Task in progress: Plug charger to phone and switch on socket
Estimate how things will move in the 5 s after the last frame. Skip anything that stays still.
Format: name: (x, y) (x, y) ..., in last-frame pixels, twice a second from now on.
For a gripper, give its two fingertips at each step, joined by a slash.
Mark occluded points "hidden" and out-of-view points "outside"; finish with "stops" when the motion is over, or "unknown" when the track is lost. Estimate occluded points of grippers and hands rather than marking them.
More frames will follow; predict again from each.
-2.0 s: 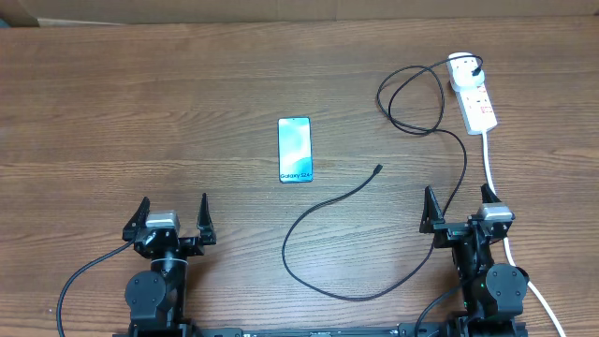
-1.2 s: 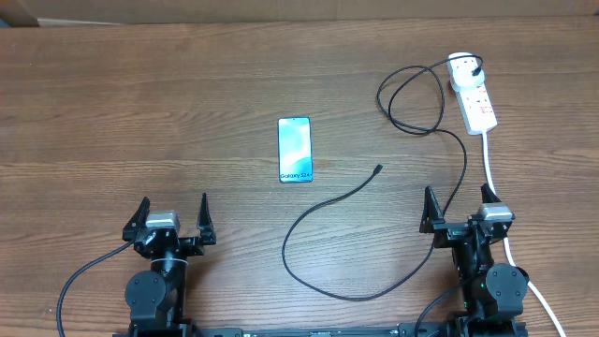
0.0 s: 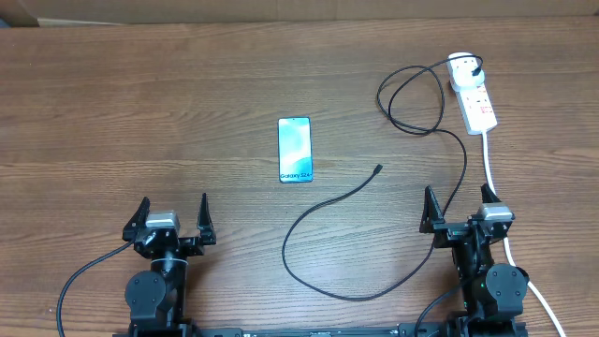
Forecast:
robot's left gripper: (151, 200)/(202, 197) (151, 200)/(202, 197) (151, 200)/(202, 197) (151, 194)/(203, 194) (153, 180)/(214, 196) (170, 158)/(233, 199) (177, 158)/(232, 174) (205, 134)/(257, 132) (235, 122)/(290, 111) (261, 136)/(309, 126) (270, 147)/(313, 141)

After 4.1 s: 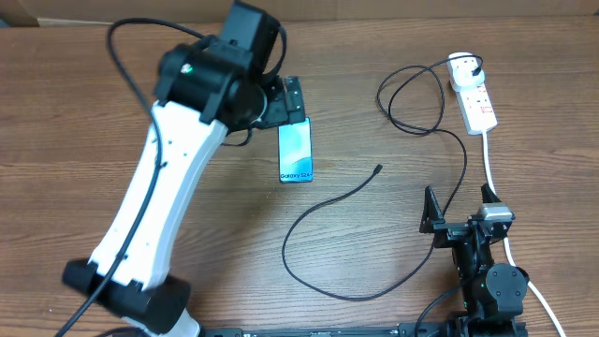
robot's left gripper: (243, 122)/(296, 110) (263, 137)/(310, 128) (271, 151)/(314, 146) (277, 148)/(319, 144) (277, 146)/(318, 144) (278, 145)/(319, 143) (276, 151)/(316, 149) (275, 151)/(315, 148) stops

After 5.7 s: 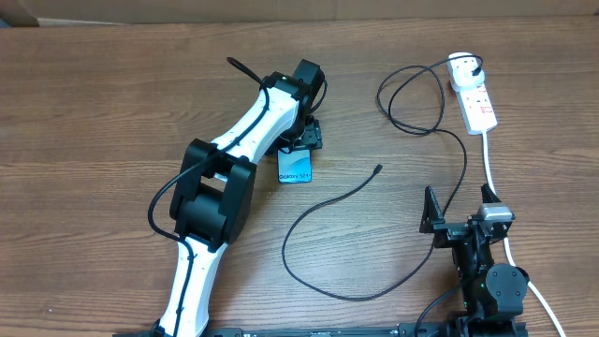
blue-screen smartphone: (294, 151) (294, 153) (294, 155) (294, 157) (295, 160) (300, 162) (319, 139) (322, 114) (313, 111) stops
robot's left gripper: (278, 153)/(310, 149) (279, 153)/(310, 149) (280, 156)/(309, 152) (280, 158)/(309, 154) (281, 164)/(309, 160) (288, 164)/(315, 157) (313, 147)/(330, 124) (319, 124)/(324, 93) (310, 121)/(314, 90) stops

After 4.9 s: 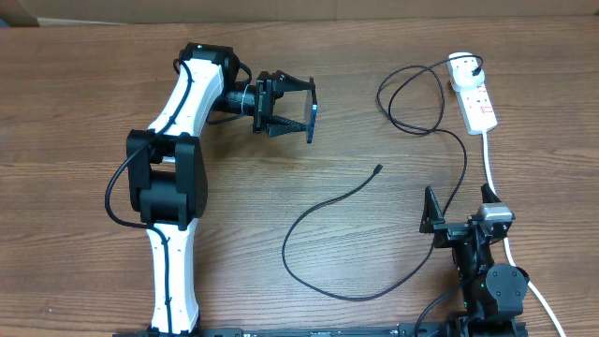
robot's left gripper: (310, 121)/(313, 90) (310, 120)/(313, 89) (310, 119)/(313, 89) (310, 120)/(313, 90) (310, 120)/(314, 90) (311, 121)/(315, 91) (311, 121)/(315, 91) (318, 125)/(323, 95) (322, 133)/(330, 103) (329, 137)/(338, 107) (329, 137)/(338, 108)
robot's right gripper: (431, 189)/(482, 186) (431, 189)/(482, 186) (431, 189)/(482, 186) (431, 189)/(482, 186) (425, 190)/(475, 185) (404, 227)/(426, 190) (434, 171)/(471, 171) (357, 138)/(386, 145) (324, 135)/(365, 146) (326, 126)/(357, 137) (327, 130)/(347, 137)

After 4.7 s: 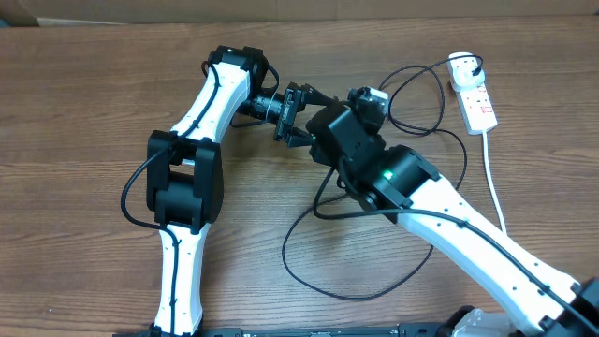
robot's left gripper: (329, 137)/(338, 107) (329, 137)/(338, 107) (329, 136)/(338, 107) (329, 136)/(338, 107) (330, 137)/(338, 108) (330, 137)/(338, 108) (330, 137)/(338, 108) (329, 137)/(338, 107) (324, 128)/(331, 98) (276, 89)/(277, 62) (253, 111)/(281, 109)
robot's right gripper: (325, 130)/(352, 139) (328, 130)/(345, 136) (328, 131)/(344, 136) (331, 131)/(343, 135) (331, 130)/(342, 134) (332, 131)/(340, 134) (335, 131)/(339, 133) (339, 133)/(339, 133) (341, 128)/(341, 128) (338, 122)/(338, 122) (376, 80)/(376, 80)

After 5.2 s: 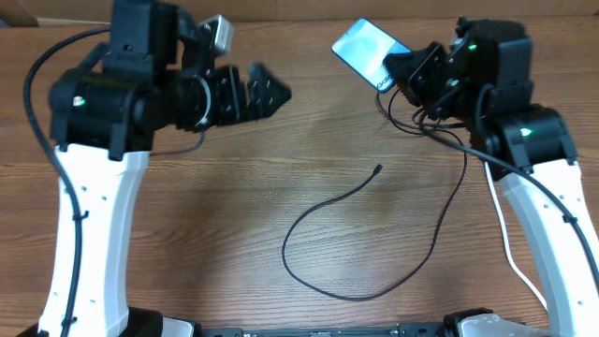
blue-screen smartphone: (373, 55) (351, 53) (332, 56) (328, 60) (326, 65) (324, 60) (319, 53) (290, 46) (233, 99) (240, 110) (246, 121)
robot's left gripper: (240, 107)/(287, 92) (280, 95)/(301, 45) (314, 73)/(325, 29) (319, 70)/(326, 37) (320, 65)/(324, 42) (320, 60)/(322, 49) (319, 53)/(319, 53) (275, 41)/(275, 41) (227, 91)/(227, 91) (250, 110)/(251, 110) (247, 111)/(247, 111)
robot's right gripper: (389, 63)/(389, 63) (371, 57)/(371, 57) (356, 65)/(356, 65) (348, 69)/(348, 69) (345, 70)/(345, 70) (346, 66)/(346, 67) (340, 64)/(340, 76) (338, 57)/(348, 103) (381, 104)/(414, 142) (379, 119)/(417, 150) (376, 140)/(414, 168)

